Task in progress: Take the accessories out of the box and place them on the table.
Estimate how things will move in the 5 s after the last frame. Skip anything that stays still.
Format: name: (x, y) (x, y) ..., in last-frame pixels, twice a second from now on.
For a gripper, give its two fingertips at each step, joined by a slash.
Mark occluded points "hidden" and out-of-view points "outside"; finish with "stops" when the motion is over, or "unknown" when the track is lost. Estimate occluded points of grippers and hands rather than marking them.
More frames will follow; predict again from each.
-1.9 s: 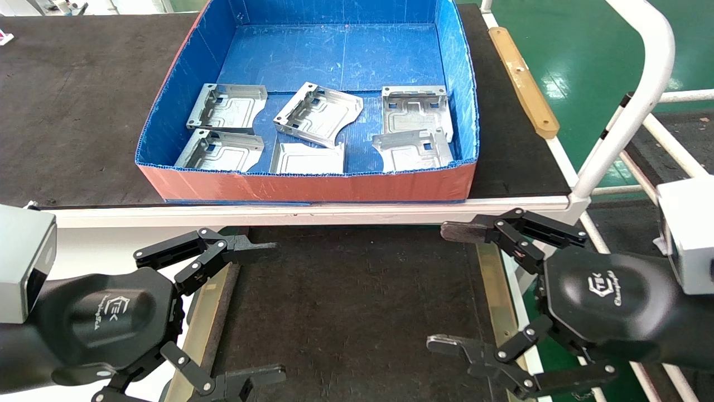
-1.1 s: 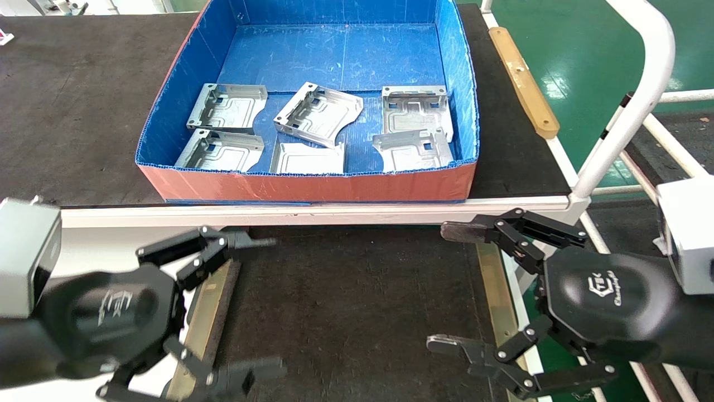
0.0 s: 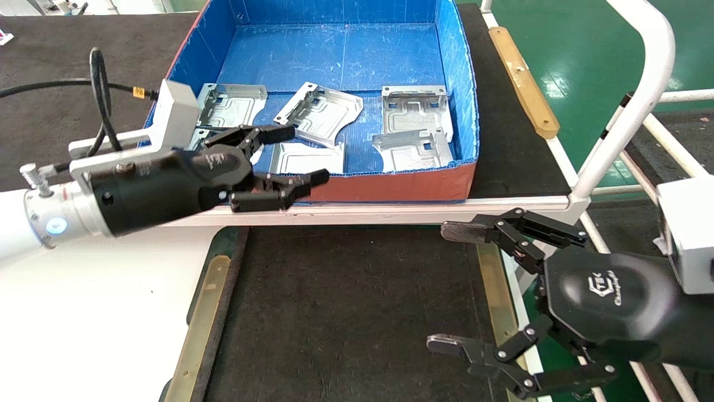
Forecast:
silver metal bracket: (318, 114) (318, 114) (318, 114) (318, 114) (318, 114) (318, 114) (319, 114) (320, 115) (319, 109) (327, 76) (344, 87)
robot's left gripper: (313, 165)/(287, 127) (311, 112)/(281, 82) (312, 95)/(280, 66) (297, 110)/(265, 84) (293, 116)/(260, 92) (293, 115)/(262, 92) (292, 112)/(268, 94) (289, 108)/(278, 100) (285, 96)/(279, 92) (288, 69)/(282, 64) (297, 65)/(291, 59)
robot's right gripper: (462, 325)/(466, 241) (462, 325)/(466, 241) (462, 325)/(466, 241) (462, 325)/(466, 241) (462, 325)/(466, 241) (461, 324)/(466, 242) (455, 315)/(460, 247) (447, 295)/(451, 261) (446, 281)/(447, 272) stops

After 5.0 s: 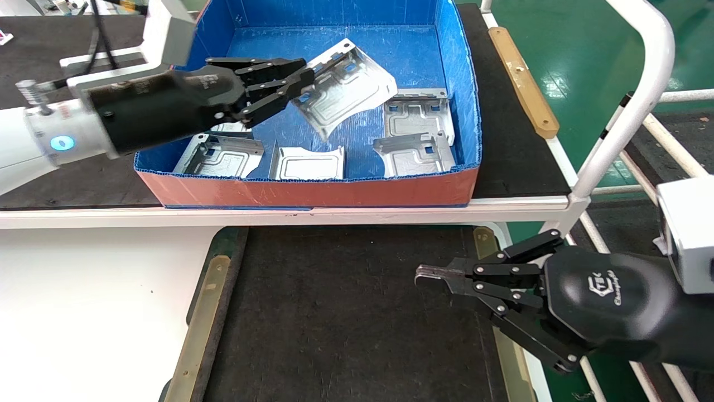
silver metal bracket: (344, 87) (325, 122) (336, 232) (350, 323) (373, 348) (402, 338) (426, 328) (430, 318) (434, 308) (434, 299) (432, 287)
robot's left gripper: (297, 65)/(291, 59) (282, 92)/(277, 84) (294, 176)/(291, 166) (316, 267)/(314, 256) (345, 320)/(344, 310) (375, 323)/(374, 314) (406, 297)/(405, 289) (416, 287)/(415, 280) (412, 280)/(410, 273) (410, 273)/(408, 266) (406, 262)/(404, 256)
robot's right gripper: (446, 279)/(446, 275) (446, 280)/(446, 274) (446, 288)/(448, 267) (451, 307)/(456, 252) (459, 322)/(464, 243) stops

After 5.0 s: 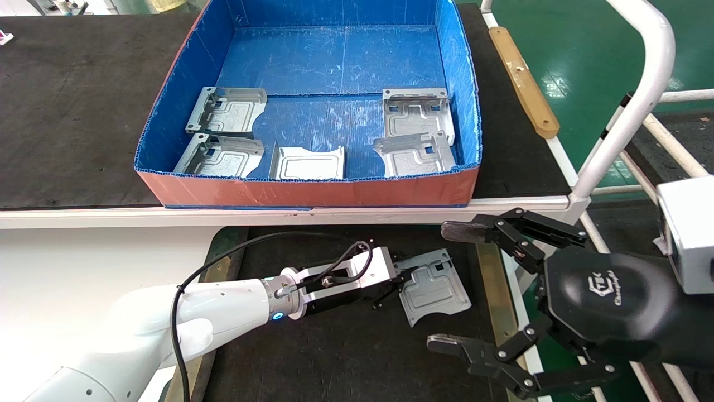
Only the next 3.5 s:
silver metal bracket: (432, 287) (434, 288) (438, 291) (440, 304) stops
robot's left gripper: (406, 262)/(404, 256) (409, 259)/(407, 252) (413, 265)/(411, 258) (416, 273)/(414, 266) (416, 276)/(414, 266) (416, 289)/(410, 264) (418, 304)/(409, 262) (404, 303)/(390, 255)

